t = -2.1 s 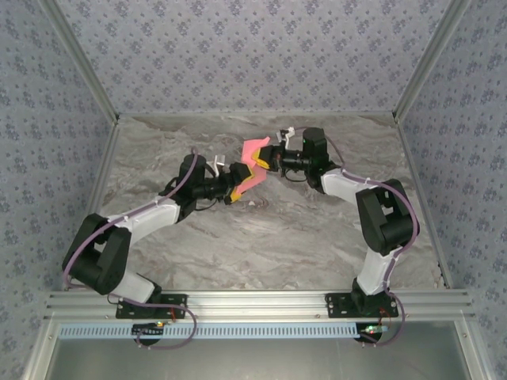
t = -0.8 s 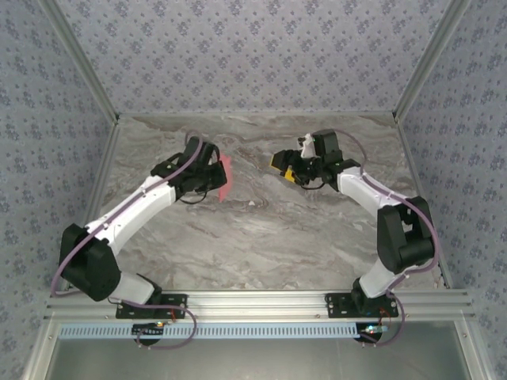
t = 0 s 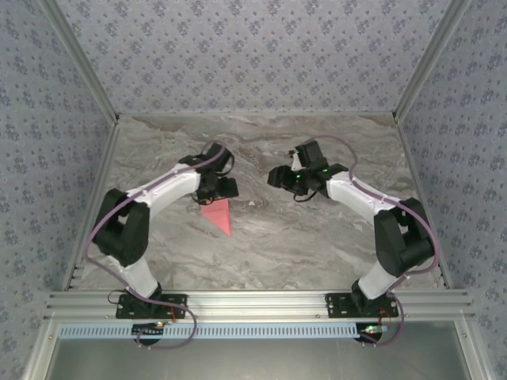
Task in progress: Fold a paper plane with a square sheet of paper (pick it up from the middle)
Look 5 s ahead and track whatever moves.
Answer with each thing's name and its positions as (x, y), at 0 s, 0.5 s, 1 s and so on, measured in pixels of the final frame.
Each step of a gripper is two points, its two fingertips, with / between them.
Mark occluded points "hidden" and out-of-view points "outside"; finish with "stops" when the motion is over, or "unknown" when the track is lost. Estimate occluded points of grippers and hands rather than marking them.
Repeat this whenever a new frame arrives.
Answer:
pink sheet of paper: (217, 210) (226, 206) (235, 203) (242, 200) (242, 200) (242, 200) (243, 200) (246, 199) stops
robot's left gripper: (211, 199)/(232, 194) (176, 207)/(199, 192) (174, 209)/(196, 193) (185, 214)/(205, 196) (205, 214)/(221, 199) (224, 215)/(234, 205) (231, 214)/(238, 206) (234, 211)/(241, 204) (236, 211)/(241, 205) (242, 204)/(245, 201) (244, 203)/(245, 201)
robot's right gripper: (269, 181)/(282, 186) (217, 211)/(221, 210) (227, 217)/(230, 216) (248, 205)/(253, 204) (243, 200)/(249, 201) (247, 203)/(252, 204) (252, 208)/(255, 208) (256, 205)/(259, 206) (257, 204)/(259, 206) (254, 203)/(259, 205) (250, 209)/(265, 202)

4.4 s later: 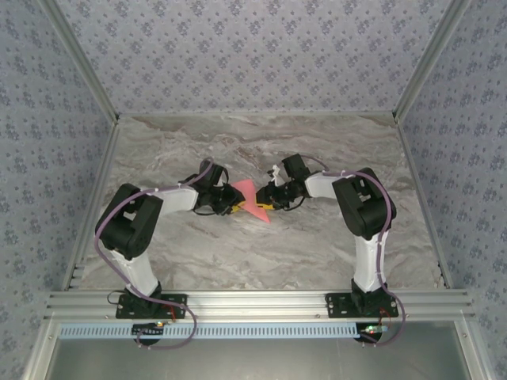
pink sheet of paper: (247, 198) (248, 198) (248, 198) (246, 198) (244, 198) (242, 200) (242, 204) (242, 208) stops
robot's left gripper: (241, 206)/(244, 202) (244, 202)/(245, 201) (245, 202)/(245, 201) (244, 203)/(245, 202) (242, 203)/(245, 200) (217, 194)/(226, 181) (227, 206)/(233, 198) (235, 208)/(240, 202) (237, 208)/(241, 204) (241, 208)/(245, 204) (242, 208)/(245, 204)
robot's right gripper: (254, 203)/(259, 206) (252, 206)/(266, 202) (246, 223)/(255, 209) (249, 214)/(255, 204) (252, 209)/(252, 208) (250, 209)/(251, 209) (246, 214)/(246, 214) stops

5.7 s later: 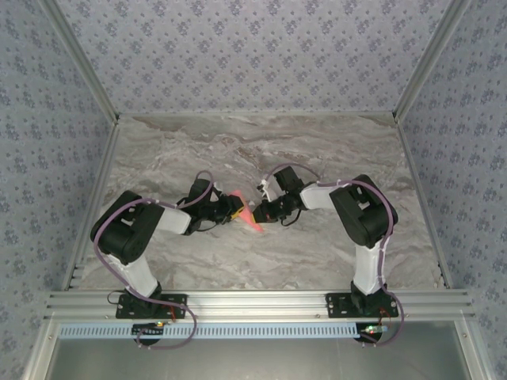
robot's right gripper: (252, 221)/(252, 221) (252, 222)/(252, 222) (252, 222)/(253, 223) (255, 226)/(257, 226) (257, 228)/(257, 228) (258, 227)/(260, 227) (260, 231)/(261, 231) (257, 221)/(258, 220) (250, 222)/(250, 222) (253, 222)/(253, 222) (258, 223)/(258, 223)

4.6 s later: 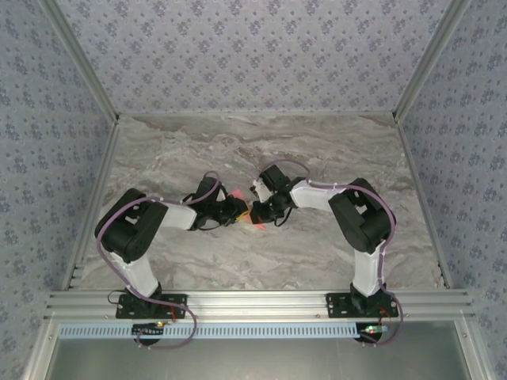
robot's left gripper: (246, 213)/(248, 210) (246, 213)/(248, 211) (246, 213)/(247, 211) (246, 213)/(247, 211) (245, 213)/(247, 211) (246, 213)/(247, 212) (246, 213)/(247, 211) (244, 205)/(247, 203) (235, 202)/(239, 200) (232, 202)/(236, 201) (229, 195)/(233, 194)
robot's right gripper: (253, 222)/(253, 222) (259, 223)/(259, 223) (263, 228)/(263, 227) (263, 226)/(263, 226) (253, 225)/(253, 225) (268, 233)/(268, 233) (252, 215)/(252, 215) (253, 219)/(253, 219) stops

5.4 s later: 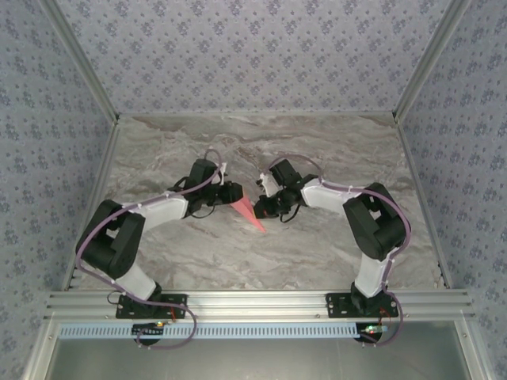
robot's left gripper: (238, 193)/(243, 192) (240, 203)/(244, 203) (242, 207)/(246, 206) (247, 212)/(250, 211) (250, 214)/(252, 213) (250, 214)/(252, 214) (250, 214)/(251, 213) (243, 206)/(245, 205) (227, 190)/(230, 189) (210, 179)/(222, 175) (229, 196)/(255, 191)
robot's right gripper: (254, 217)/(255, 217) (257, 224)/(257, 224) (254, 222)/(254, 222) (257, 221)/(257, 221) (257, 222)/(257, 222) (255, 218)/(255, 218) (256, 224)/(256, 224) (257, 225)/(257, 225) (259, 226)/(259, 226) (255, 210)/(260, 210) (281, 187)/(299, 191)

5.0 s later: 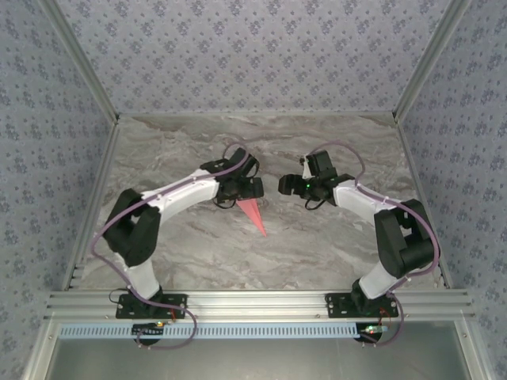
pink sheet of paper: (248, 205) (248, 205) (249, 207) (261, 186) (262, 189) (260, 199) (259, 204) stops
robot's left gripper: (229, 196)/(255, 191) (234, 208)/(254, 203) (238, 211)/(242, 209) (250, 184)/(250, 184) (257, 201)/(257, 201) (251, 207)/(251, 207) stops
robot's right gripper: (281, 187)/(300, 191) (292, 186)/(310, 191) (291, 187)/(309, 192) (292, 180)/(309, 186) (288, 186)/(303, 192) (263, 204)/(271, 204) (260, 210)/(268, 209) (260, 213)/(269, 212) (261, 220)/(270, 219) (259, 222)/(270, 219) (256, 220)/(269, 218)

